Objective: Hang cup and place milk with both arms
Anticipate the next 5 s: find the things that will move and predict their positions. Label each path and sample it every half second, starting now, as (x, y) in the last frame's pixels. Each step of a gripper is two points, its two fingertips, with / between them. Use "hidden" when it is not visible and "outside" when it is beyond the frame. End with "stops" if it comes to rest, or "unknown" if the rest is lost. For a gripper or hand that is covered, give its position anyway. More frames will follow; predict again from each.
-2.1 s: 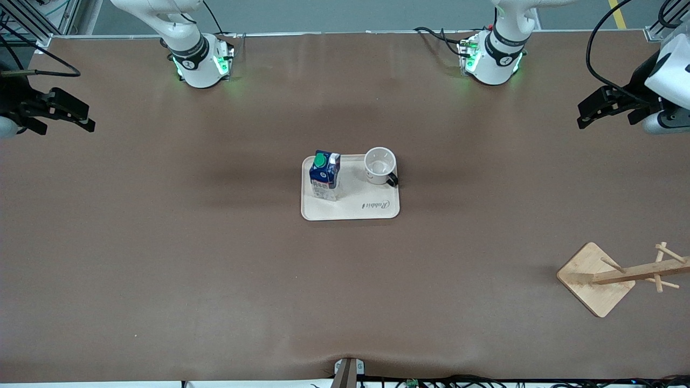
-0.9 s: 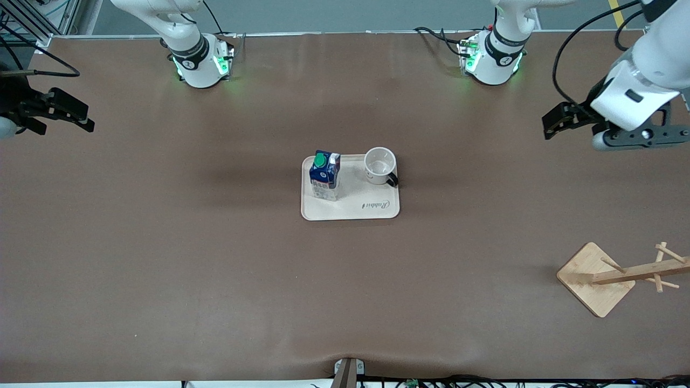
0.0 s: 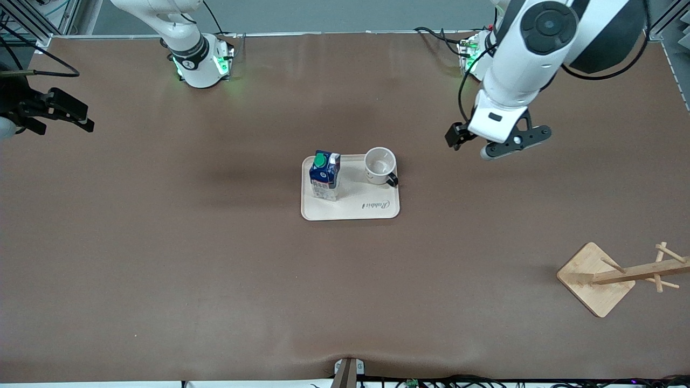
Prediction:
white smiley cup: (381, 166) (381, 166) (381, 166) (381, 166) (379, 167) (377, 170) (376, 173) (386, 181) (434, 196) (504, 205) (556, 202)
robot's left gripper: (457, 146)/(492, 134) (431, 148)/(463, 134) (410, 149)/(439, 135) (391, 149)/(416, 134) (380, 158)/(402, 142) (381, 163)/(395, 151) (384, 161)/(386, 160) (397, 169)/(399, 167) (452, 185)/(454, 184) (527, 198)/(530, 197) (575, 196)/(578, 196)
robot's right gripper: (49, 130)/(93, 127) (48, 130)/(92, 127) (47, 130)/(91, 127) (47, 130)/(91, 128) (49, 130)/(93, 127) (51, 130)/(95, 127) (63, 135)/(107, 131) (106, 152)/(146, 145) (146, 161)/(180, 152) (164, 166)/(195, 159) (206, 163)/(238, 163)

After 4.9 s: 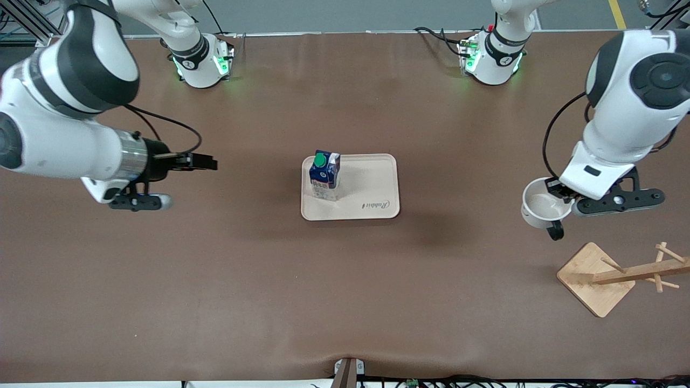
white smiley cup: (544, 205) (596, 194) (632, 192) (648, 197) (643, 210) (647, 217) (655, 219) (657, 239) (648, 267) (645, 252) (645, 252)
blue and white milk carton: (326, 176) (326, 176) (326, 176) (326, 176) (326, 176) (324, 173) (320, 169) (286, 168) (197, 173) (146, 176) (147, 179)
robot's left gripper: (567, 199)/(570, 199) (616, 192)/(620, 192) (682, 186)/(686, 186) (670, 200)/(673, 201) (670, 214)/(674, 216) (673, 221)/(677, 222) (682, 223)/(686, 224) (689, 224)/outside (668, 220)/outside (636, 197)/(679, 194) (630, 176)/(675, 170)
robot's right gripper: (187, 165)/(219, 164) (287, 172)/(317, 172) (303, 164)/(333, 169) (303, 155)/(334, 162) (309, 156)/(340, 162) (310, 164)/(340, 169) (317, 160)/(336, 164) (280, 159)/(299, 165) (170, 165)/(191, 171) (110, 172)/(130, 176) (121, 175)/(138, 175)

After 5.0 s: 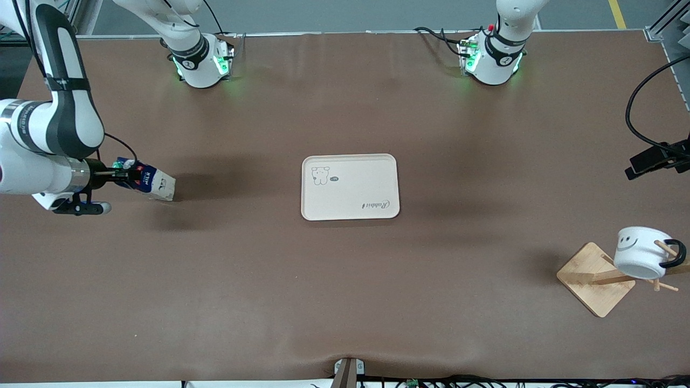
robot's left gripper: (630, 175)/(675, 169) (624, 169)/(669, 163) (608, 149)/(659, 143) (599, 128)/(649, 123) (600, 116)/(648, 111) (596, 108)/(643, 104) (595, 107)/(642, 103) (594, 110)/(641, 105) (596, 110)/(644, 106) (590, 119)/(637, 115) (588, 129)/(634, 126)
robot's right gripper: (122, 174)/(139, 174) (130, 171)/(146, 172) (130, 171)/(146, 171) (122, 170)/(150, 169) (119, 168)/(148, 167) (94, 176)/(127, 175) (59, 189)/(98, 187) (50, 177)/(86, 177) (41, 166)/(77, 166) (58, 124)/(95, 123) (56, 119)/(97, 122)

